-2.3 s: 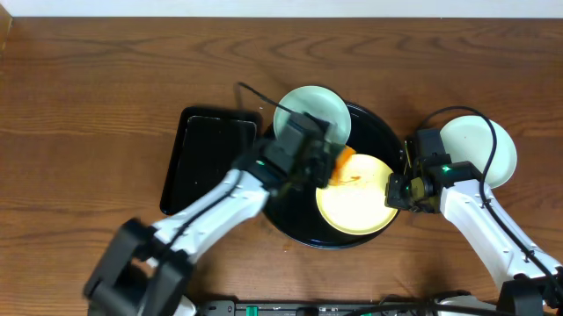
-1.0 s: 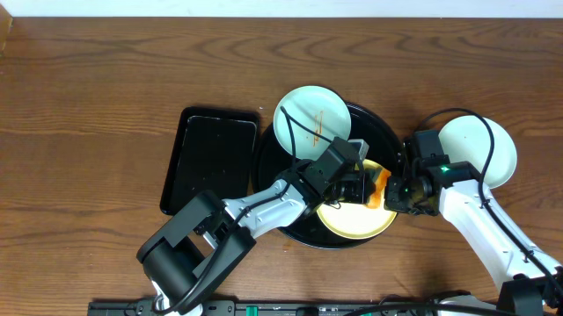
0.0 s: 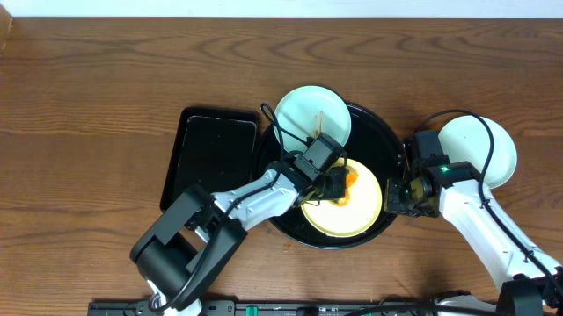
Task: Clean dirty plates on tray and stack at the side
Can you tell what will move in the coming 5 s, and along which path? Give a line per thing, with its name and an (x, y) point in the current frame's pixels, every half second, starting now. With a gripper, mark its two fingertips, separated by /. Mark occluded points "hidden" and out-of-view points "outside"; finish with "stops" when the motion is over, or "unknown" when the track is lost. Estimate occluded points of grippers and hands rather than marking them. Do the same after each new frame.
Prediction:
yellow plate: (341, 197) (340, 198) (341, 198) (341, 198) (340, 198) (340, 198) (340, 198) (340, 198) (341, 196) (344, 189) (352, 177)
orange and green sponge: (344, 185) (335, 182) (344, 182) (338, 186) (325, 179) (283, 165) (239, 159) (226, 163) stops
robot's left gripper: (339, 187)/(340, 187) (332, 182)/(334, 182) (344, 185)/(346, 185) (332, 189)/(334, 190) (318, 182)/(320, 182) (277, 163)/(279, 163) (228, 158)/(230, 157) (223, 166)/(225, 165) (219, 164)/(224, 162) (213, 167)/(234, 162) (205, 158)/(230, 152)
robot's right gripper: (397, 204)/(397, 204) (383, 193)/(390, 194) (378, 202)/(383, 203) (378, 203)/(378, 203) (379, 203)/(379, 203) (380, 201)/(380, 201) (380, 201)/(380, 201) (380, 201)/(380, 201) (380, 200)/(380, 200) (382, 192)/(382, 192) (383, 173)/(383, 173)

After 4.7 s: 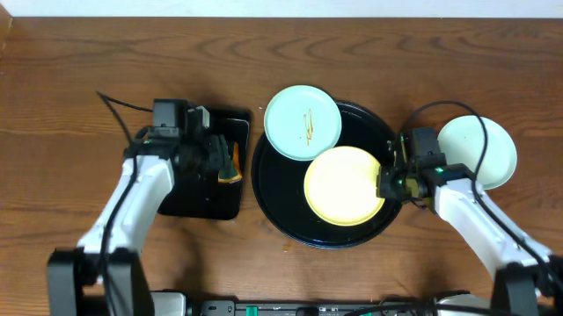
yellow plate: (345, 186) (357, 171) (366, 158) (361, 153) (357, 138) (359, 128) (394, 123) (455, 129) (479, 147) (477, 153) (477, 153)
robot's left gripper: (208, 158)/(231, 153) (201, 162)/(226, 156) (196, 164)/(222, 158) stops
robot's right gripper: (384, 183)/(384, 183) (390, 167)/(390, 167) (407, 147)/(407, 147) (392, 139)/(392, 139) (379, 123)/(379, 123) (382, 120)/(382, 120) (430, 119)/(430, 119) (512, 134)/(512, 134) (522, 148)/(532, 155) (435, 129)/(451, 135) (368, 116)/(391, 114)

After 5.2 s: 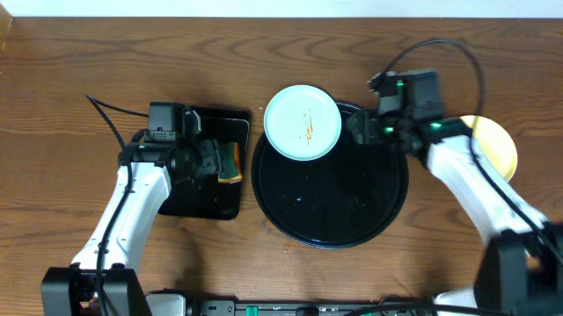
pale green plate: (303, 123) (304, 123) (304, 139) (330, 159) (334, 165) stops
orange and green sponge: (229, 163) (229, 163) (229, 163) (229, 163) (229, 163) (229, 163) (227, 161) (224, 160) (224, 159) (223, 153) (217, 124)
robot's left gripper: (195, 164)/(221, 158) (195, 164)/(221, 158) (195, 165)/(221, 159) (195, 165)/(221, 158) (203, 158)/(230, 152) (216, 158)/(237, 156) (224, 153)/(226, 152) (209, 151)/(235, 150) (210, 153)/(235, 152) (222, 157)/(223, 157) (215, 129)/(217, 129)
robot's right gripper: (350, 121)/(371, 118) (333, 126)/(349, 124) (339, 133)/(339, 133) (368, 154)/(368, 154) (373, 162)/(373, 162) stops

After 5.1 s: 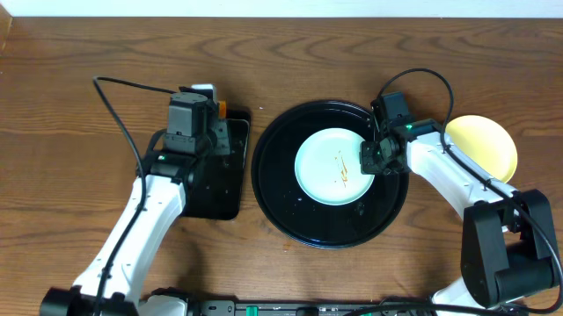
pale green plate: (334, 167) (334, 167) (334, 167) (334, 167) (334, 167) (333, 168) (328, 170) (320, 177) (318, 180) (315, 178) (314, 177)
orange and green sponge: (216, 118) (209, 100) (212, 112) (222, 141) (235, 156) (252, 155) (275, 146) (312, 162) (330, 178) (312, 172) (289, 168)
robot's left gripper: (214, 124)/(216, 124) (208, 106)/(210, 106) (209, 111)/(211, 111) (223, 149)/(225, 149) (236, 157)/(238, 157) (243, 154)/(245, 154) (262, 143)/(264, 143) (321, 167)/(323, 167) (334, 183)/(336, 183) (307, 173)/(310, 173) (290, 165)/(292, 165)
robot's right gripper: (373, 164)/(373, 164) (374, 164)/(374, 164) (374, 164)/(374, 164) (374, 164)/(374, 164) (374, 164)/(374, 164) (374, 164)/(374, 164) (369, 165)/(369, 165) (356, 171)/(356, 171) (355, 177)/(355, 177) stops

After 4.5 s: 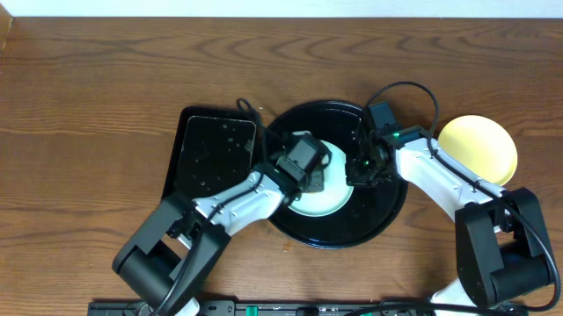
pale green plate: (315, 178) (314, 177) (314, 177) (314, 177) (314, 177) (314, 177) (314, 177) (314, 177) (314, 177) (311, 175) (317, 157)
orange and green sponge: (312, 172) (289, 168) (245, 151) (223, 156) (216, 155) (215, 154) (217, 154) stops
robot's left gripper: (307, 173)/(310, 173) (290, 165)/(292, 165) (233, 148)/(235, 148) (222, 154)/(223, 154) (202, 155)/(219, 150) (207, 154)/(231, 148) (201, 144)/(227, 138) (218, 145)/(226, 144) (198, 150)/(229, 146) (194, 175)/(225, 165) (194, 176)/(225, 165)
robot's right gripper: (354, 179)/(354, 179) (353, 177)/(354, 177) (346, 163)/(354, 163) (347, 170)/(353, 170) (348, 170)/(353, 170) (348, 170)/(353, 170) (348, 170)/(353, 170) (348, 170)/(353, 170) (347, 170)/(353, 170) (346, 170)/(346, 170) (352, 155)/(352, 155)

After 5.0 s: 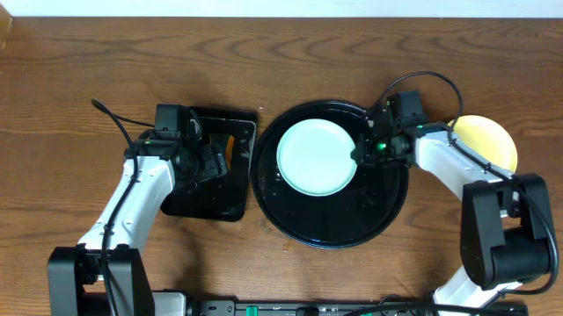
pale green plate: (317, 157) (352, 141) (357, 129) (355, 119) (356, 112) (398, 115) (446, 123) (479, 140) (477, 151) stops
robot's left gripper: (194, 176)/(225, 165) (191, 176)/(222, 165) (190, 176)/(222, 165) (190, 176)/(222, 165) (190, 176)/(222, 165) (190, 176)/(222, 165) (190, 176)/(222, 165) (190, 176)/(222, 165) (189, 176)/(222, 165) (185, 159)/(223, 154) (171, 180)/(213, 176)
robot's right gripper: (352, 155)/(352, 155) (394, 133)/(394, 133) (385, 130)/(385, 130) (375, 115)/(375, 115) (383, 113)/(383, 113) (425, 120)/(425, 120) (500, 139)/(500, 139) (525, 158)/(526, 160) (497, 151)/(507, 159) (393, 133)/(433, 134) (383, 154)/(425, 151)

